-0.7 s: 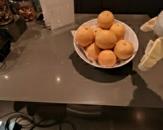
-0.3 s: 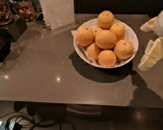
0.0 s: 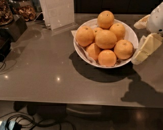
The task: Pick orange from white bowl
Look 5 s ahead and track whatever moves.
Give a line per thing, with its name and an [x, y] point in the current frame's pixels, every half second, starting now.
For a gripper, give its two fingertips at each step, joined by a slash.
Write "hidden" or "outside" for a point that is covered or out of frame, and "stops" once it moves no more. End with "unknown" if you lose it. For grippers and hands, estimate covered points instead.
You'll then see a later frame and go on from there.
orange: [124, 50] [124, 50] [124, 50] [124, 50] [124, 50] [123, 49] [123, 49] [123, 49] [124, 48] [128, 44] [133, 37]
robot gripper: [134, 62]/[135, 26] [128, 56]/[129, 24] [125, 56]/[127, 27] [123, 58]/[126, 32] [121, 57]/[123, 39] [120, 56]/[122, 41] [118, 58]/[120, 42] [118, 58]/[121, 43] [119, 56]/[122, 41] [122, 53]/[124, 37] [128, 46]/[128, 29]

